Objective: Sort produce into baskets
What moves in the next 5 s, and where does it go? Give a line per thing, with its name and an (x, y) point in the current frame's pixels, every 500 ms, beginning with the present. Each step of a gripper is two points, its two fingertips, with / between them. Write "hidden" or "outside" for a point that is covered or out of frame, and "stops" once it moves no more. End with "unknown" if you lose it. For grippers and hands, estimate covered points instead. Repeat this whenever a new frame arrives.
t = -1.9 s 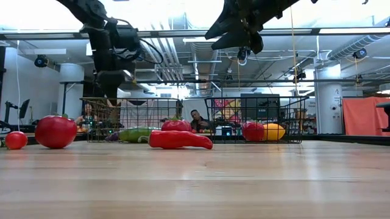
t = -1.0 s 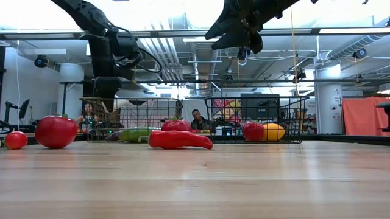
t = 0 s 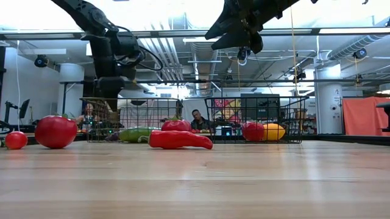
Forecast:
white garlic bulb: (115, 104) (116, 106) (116, 121) (111, 132) stops
robot's left gripper: (112, 107)/(114, 111) (112, 107)/(115, 111) (111, 110)/(114, 114) (112, 109)/(116, 113) (120, 89)/(125, 93) (109, 69)/(106, 64) (89, 101)/(89, 101) (89, 101)/(89, 101) (117, 101)/(117, 101) (137, 110)/(137, 110) (139, 105)/(139, 105)

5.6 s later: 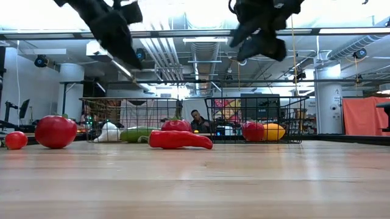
small green chili pepper: hidden hidden hidden hidden hidden hidden hidden (360, 121) (254, 57) (205, 41) (191, 49)
robot's left gripper: (142, 69)/(142, 69) (133, 39)/(133, 39) (133, 36)/(133, 36) (133, 42)/(133, 42) (129, 51)/(129, 51) (128, 55)/(128, 55) (132, 50)/(132, 50) (137, 15)/(137, 15) (147, 3)/(147, 3) (158, 26)/(154, 17) (183, 25)/(180, 15)
robot's right gripper: (233, 47)/(239, 60) (287, 63)/(293, 70) (376, 68)/(384, 71) outside outside outside outside (353, 119)/(355, 120) (248, 57)/(249, 58) (201, 40)/(201, 41) (188, 46)/(189, 47)

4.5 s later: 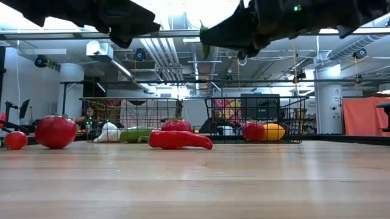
small green chili pepper: (205, 41) (191, 49) (191, 48) (191, 49) (192, 50) (173, 56) (139, 75) (129, 100) (126, 111) hidden hidden
robot's left gripper: (158, 26)/(154, 17) (183, 25)/(180, 15) (192, 34)/(190, 26) (192, 30)/(192, 30) (192, 30)/(192, 30) (180, 36)/(180, 36) (143, 67)/(143, 67) (132, 100)/(132, 100) (129, 109)/(130, 109) (133, 100)/(135, 101) (142, 72)/(143, 71)
robot's right gripper: (201, 40)/(201, 41) (188, 46)/(189, 47) (187, 45)/(188, 46) (187, 45)/(188, 47) (186, 41)/(189, 46) (198, 27)/(203, 36) (206, 21)/(210, 31) (205, 32)/(210, 40) (206, 35)/(211, 44) (207, 37)/(212, 46) (211, 39)/(216, 49)

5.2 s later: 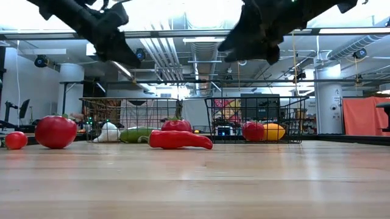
green lime: hidden hidden hidden hidden hidden hidden hidden hidden (241, 65) (245, 95) (238, 109)
robot's right gripper: (219, 50)/(225, 60) (284, 74)/(279, 82) outside outside outside outside outside (263, 35)/(265, 46) (235, 72)/(244, 75) (243, 101)/(251, 101) (234, 108)/(242, 108)

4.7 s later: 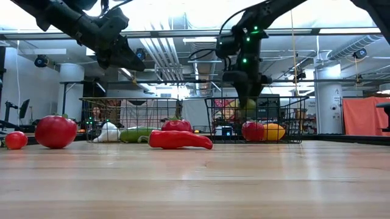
green lime: (247, 106) (233, 111) (228, 113) (228, 125) (227, 134) stops
robot's left gripper: (143, 69)/(144, 68) (143, 69)/(144, 68) (142, 71)/(144, 69) (142, 71)/(144, 69) (142, 67)/(143, 64) (139, 61)/(139, 58) (139, 60)/(138, 57) (142, 69)/(142, 66) (154, 51)/(154, 48) (164, 53)/(164, 51) (170, 58)/(170, 56)
robot's right gripper: (244, 107)/(251, 106) (230, 111)/(238, 111) (226, 113)/(233, 113) (224, 113)/(235, 112) (222, 95)/(233, 96) (216, 53)/(224, 60) (265, 42)/(267, 56) (351, 47)/(350, 63) outside outside outside

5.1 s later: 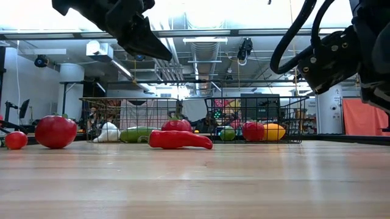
slender yellow pepper: hidden (389, 156) (269, 95) (194, 38) (188, 7) (186, 10) (181, 18) (169, 36) (139, 70) (135, 93) (131, 106)
robot's left gripper: (170, 58)/(170, 56) (172, 55)/(172, 54) (178, 34)/(177, 31) (167, 23)/(163, 17) (184, 29)/(176, 14) (195, 23)/(190, 11) (191, 21)/(190, 19) (173, 45)/(173, 44) (136, 78)/(136, 78) (133, 96)/(133, 96) (126, 111)/(126, 111)
robot's right gripper: outside outside (234, 93)/(235, 93) (188, 16)/(189, 18) outside outside outside outside/(199, 7) outside/(199, 11) (195, 4)/(199, 16) (195, 9)/(199, 21)

